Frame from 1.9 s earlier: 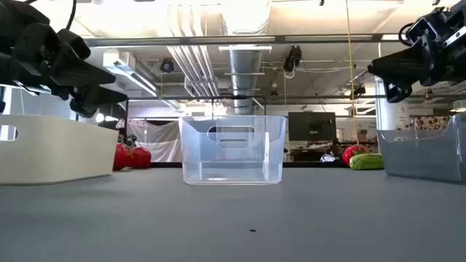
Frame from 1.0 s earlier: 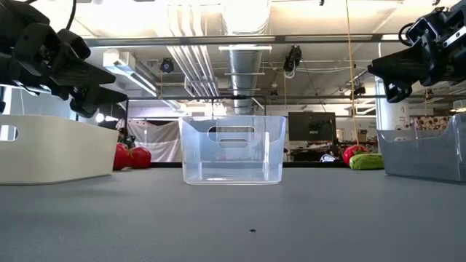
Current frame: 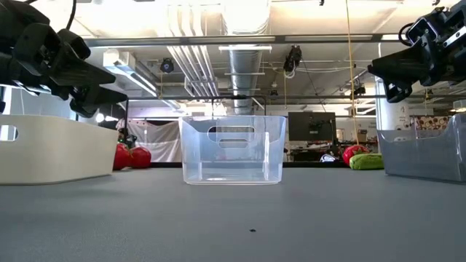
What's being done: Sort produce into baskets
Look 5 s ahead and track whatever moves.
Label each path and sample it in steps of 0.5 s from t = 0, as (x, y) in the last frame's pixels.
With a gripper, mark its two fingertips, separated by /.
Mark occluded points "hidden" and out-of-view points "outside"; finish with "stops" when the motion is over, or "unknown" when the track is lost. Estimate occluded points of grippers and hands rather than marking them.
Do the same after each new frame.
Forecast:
robot's right gripper: (371, 76)/(368, 79) (371, 76)/(368, 79) (371, 76)/(368, 79) (371, 76)/(368, 79) (371, 76)/(368, 79) outside/(381, 3) outside outside outside outside outside

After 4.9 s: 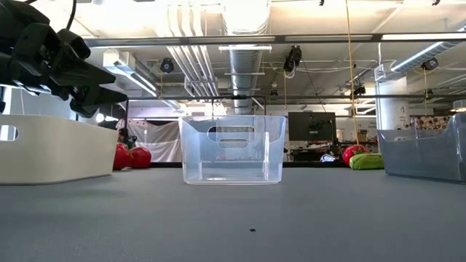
light green cucumber: hidden hidden hidden hidden hidden hidden hidden (439, 101) (434, 123) (430, 146) (433, 154)
robot's right gripper: outside outside outside outside outside outside (419, 61)/(429, 65) (438, 102)/(456, 108) (442, 129)/(462, 128) (436, 151)/(449, 147) (440, 144)/(458, 142)

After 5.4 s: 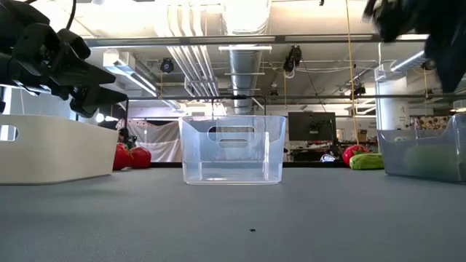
green cucumber: hidden hidden hidden hidden hidden hidden hidden (432, 111) (432, 144) (441, 158) (441, 158)
robot's right gripper: (450, 74)/(452, 87) outside outside outside outside outside (464, 86)/outside outside outside (435, 104)/(456, 101) (354, 98)/(379, 100)

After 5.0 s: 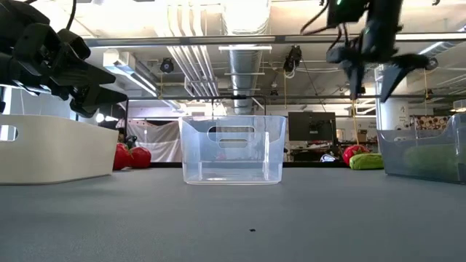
green cucumber: (368, 162) (368, 162) (368, 162) (372, 162) (383, 154) (402, 139) (420, 130) (438, 122) (438, 143) (438, 148) (438, 148)
robot's right gripper: (354, 98)/(379, 100) (343, 136)/(374, 134) (352, 153)/(381, 148) (354, 162)/(381, 155) (379, 159)/(394, 153) (379, 121)/(392, 119) (421, 81)/(436, 83) outside outside (455, 104)/outside (340, 28)/(351, 45)

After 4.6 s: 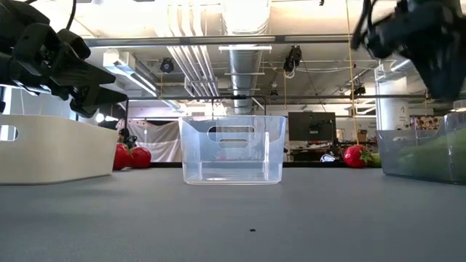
robot's left gripper: (126, 97)/(116, 81) (126, 97)/(116, 81) (126, 97)/(116, 81) (125, 27)/outside outside (102, 6)/outside (21, 4)/outside outside outside outside outside
robot's right gripper: (442, 94)/(455, 93) (325, 2)/(332, 27) outside outside (182, 7)/(200, 26) (187, 30)/(204, 44) (197, 56)/(212, 66) (208, 72)/(218, 82) (256, 88)/(251, 105) outside/(361, 77) outside

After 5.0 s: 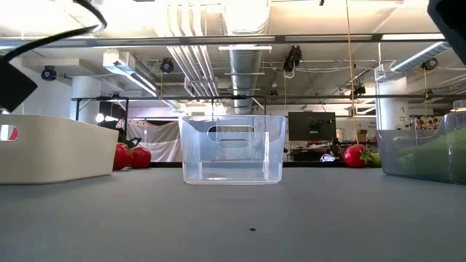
long green cucumber: hidden (25, 93) (246, 11) (331, 60) (392, 119) (395, 165) (384, 177) (384, 175) (400, 130) (421, 83) (428, 118)
robot's left gripper: outside outside (268, 2)/outside (344, 82)/(362, 77) (401, 120)/(436, 114) (409, 160)/outside (350, 28)/(417, 4) outside outside outside (437, 8)/outside
robot's right gripper: outside outside outside outside outside outside outside/(406, 89) (445, 174)/(390, 156) (436, 141)/(416, 134) (438, 94)/(446, 90) (448, 123)/(457, 113)

